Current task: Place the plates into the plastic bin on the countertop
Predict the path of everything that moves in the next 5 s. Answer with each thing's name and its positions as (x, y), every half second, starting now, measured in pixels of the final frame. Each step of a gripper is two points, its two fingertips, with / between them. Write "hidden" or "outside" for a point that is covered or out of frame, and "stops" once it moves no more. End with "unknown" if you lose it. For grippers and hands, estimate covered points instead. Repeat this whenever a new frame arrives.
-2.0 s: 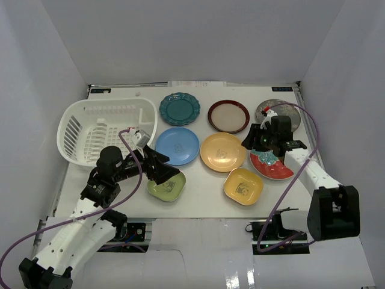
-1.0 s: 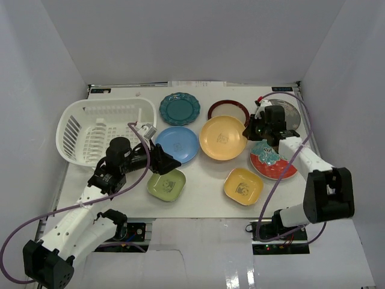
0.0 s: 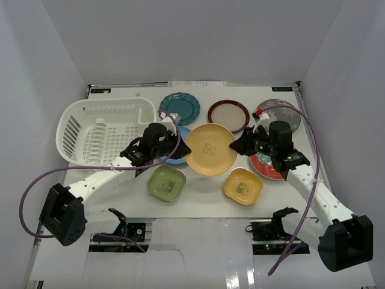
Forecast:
round orange plate: (211, 149) (150, 107) (105, 116) (105, 131) (113, 138) (122, 142) (131, 143) stops
round blue plate: (176, 145) (176, 145) (176, 145) (178, 146) (182, 148) (192, 147) (201, 145) (191, 139) (185, 145) (180, 143) (179, 143)
white plastic bin: (106, 133) (106, 135) (106, 135) (106, 135) (105, 135) (111, 137) (121, 138) stops
robot's left gripper: (190, 150)/(190, 150) (142, 114)/(142, 114) (94, 134)/(94, 134) (92, 148)/(98, 141) (99, 149)/(110, 135) (141, 142)/(154, 135) (146, 130)/(162, 126) (150, 122)/(166, 120) (152, 128)/(165, 127) (155, 132)/(168, 130) (159, 136)/(159, 136)
robot's right gripper: (229, 145)/(233, 144) (224, 147)/(234, 145) (205, 152)/(217, 150) (197, 149)/(208, 148) (198, 146)/(202, 146) (217, 144)/(217, 144) (224, 140)/(224, 140) (214, 130)/(214, 130) (203, 134)/(203, 134) (201, 133)/(201, 133) (197, 133)/(203, 132)

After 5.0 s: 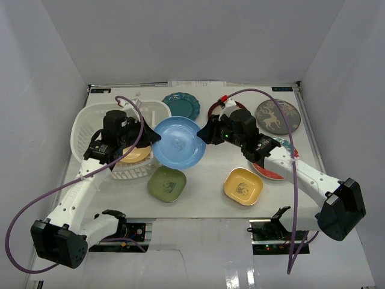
round blue plate: (179, 143) (132, 127) (130, 139) (130, 142) (127, 142) stops
teal scalloped plate: (180, 109) (180, 109) (180, 109) (180, 109) (180, 109) (180, 109) (180, 109) (179, 107) (191, 98) (170, 113) (152, 125)
robot's left gripper: (159, 136)/(159, 136) (114, 131)/(114, 131) (102, 143)/(114, 132) (111, 126)/(125, 116) (143, 128)/(157, 129) (159, 135)/(170, 142) (160, 136)/(172, 144) (162, 138)/(173, 145) (157, 130)/(170, 138) (141, 113)/(157, 121) (121, 132)/(141, 128)
robot's right gripper: (197, 133)/(203, 132) (198, 142)/(208, 139) (184, 144)/(190, 142) (175, 148)/(175, 148) (169, 144)/(171, 144) (194, 135)/(203, 137) (189, 120)/(196, 127) (189, 116)/(189, 117) (206, 111)/(206, 111) (188, 109)/(188, 109) (171, 122)/(171, 122)

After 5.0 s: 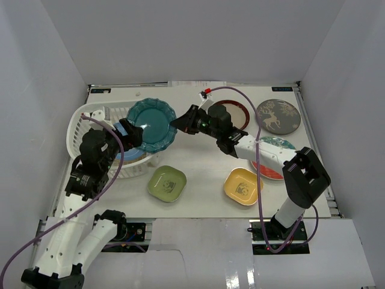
teal scalloped plate: (152, 125) (166, 117) (163, 121) (164, 123) (126, 121) (118, 139) (128, 141) stops
beige plate with dark red rim: (229, 117) (229, 117) (229, 117) (229, 117) (229, 117) (229, 117) (229, 117) (228, 117) (222, 120) (214, 116) (195, 117)
robot's left gripper: (121, 132)/(141, 128) (121, 130)/(139, 123) (145, 129)/(153, 127) (149, 128)/(151, 127) (109, 119)/(111, 117) (108, 145)/(111, 142) (97, 141)/(113, 128) (107, 127)/(124, 118) (160, 122)/(174, 122) (180, 123)/(192, 121) (189, 122)/(189, 122)
robot's right gripper: (171, 122)/(171, 122) (187, 116)/(188, 116) (186, 118)/(186, 118) (186, 118)/(188, 121) (206, 119)/(211, 121) (220, 126)/(227, 129) (237, 128)/(245, 136) (238, 126)/(240, 129) (240, 126)/(240, 126) (234, 125)/(234, 125) (230, 127)/(232, 129)

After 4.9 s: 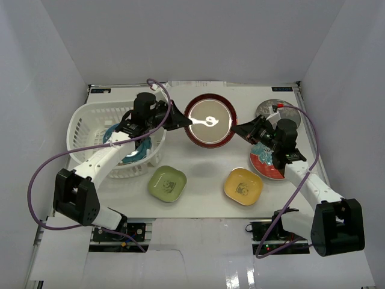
beige plate with dark red rim: (210, 120) (145, 104) (126, 122) (124, 141) (128, 144) stops
red plate with teal flower: (274, 158) (274, 158) (274, 158) (274, 158) (274, 158) (270, 154) (265, 147) (229, 141) (210, 139) (169, 125) (120, 126)
robot's left gripper: (190, 122)/(190, 122) (142, 113)/(142, 113) (105, 134)/(106, 134) (101, 146)/(118, 134) (110, 132)/(127, 124) (147, 137)/(159, 139) (155, 142)/(164, 144) (180, 148)/(190, 147) (188, 139)/(188, 139) (160, 130)/(160, 130) (104, 132)/(105, 132)
robot's right gripper: (232, 127)/(232, 127) (229, 126)/(236, 130) (230, 133)/(239, 137) (262, 138)/(270, 143) (291, 161)/(300, 176) (281, 167)/(284, 172) (285, 164)/(285, 164) (246, 141)/(247, 142) (231, 143)/(232, 143) (229, 130)/(235, 134) (250, 125)/(258, 132)

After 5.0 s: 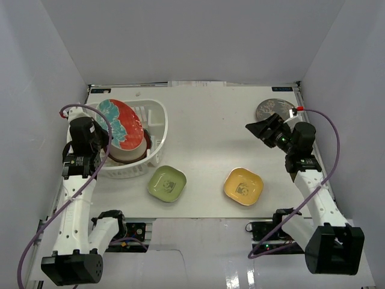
red plate with teal flower: (120, 125) (125, 136) (128, 141) (128, 141) (127, 141) (127, 141) (127, 141) (127, 141) (127, 141) (127, 141) hidden
gray reindeer plate: (278, 117) (278, 117) (278, 117) (274, 121) (253, 113) (213, 124) (196, 132) (149, 124) (120, 130) (123, 139) (125, 140)
robot's left gripper: (105, 131)/(105, 131) (107, 142)/(110, 141) (95, 143)/(112, 130) (116, 121)/(132, 113) (160, 129)/(170, 127) (179, 133)/(190, 131) (178, 129)/(180, 128) (134, 119)/(136, 118) (104, 135)/(105, 134) (101, 142)/(111, 134) (96, 134)/(112, 121)
robot's right gripper: (247, 125)/(255, 132) (276, 130)/(281, 142) (281, 131)/(284, 144) (282, 131)/(282, 131) (262, 131)/(262, 131) (228, 137)/(228, 137) (216, 144)/(216, 144) (213, 139)/(216, 143) (214, 150)/(221, 151) (218, 155)/(228, 156) (223, 161)/(235, 161)

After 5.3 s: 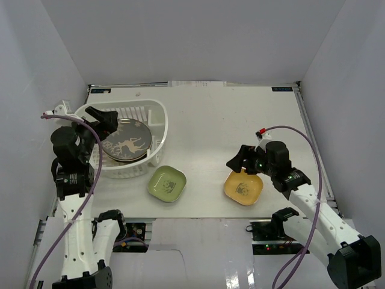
green square plate: (167, 184) (167, 184) (167, 184) (167, 184) (167, 184) (168, 179) (181, 143) (129, 119) (135, 134) stops
yellow square plate: (243, 187) (243, 187) (243, 187) (243, 183) (243, 178) (241, 170) (242, 165) (235, 164) (220, 162) (179, 146) (138, 120)
robot's left gripper: (99, 121)/(116, 111) (142, 130)/(153, 135) (167, 165)/(174, 172) (179, 188)/(193, 194) (173, 189)/(188, 193) (182, 191)/(182, 191) (200, 154)/(200, 154) (143, 125)/(143, 125) (137, 132)/(151, 132) (122, 107)/(145, 105) (114, 115)/(135, 115)
robot's right gripper: (227, 163)/(240, 164) (241, 173)/(255, 175) (253, 175)/(271, 183) (257, 190)/(258, 191) (260, 180)/(260, 180) (258, 169)/(258, 169) (258, 164)/(258, 164) (250, 163)/(250, 163) (235, 162)/(235, 162) (190, 135)/(190, 135) (150, 116)/(150, 116)

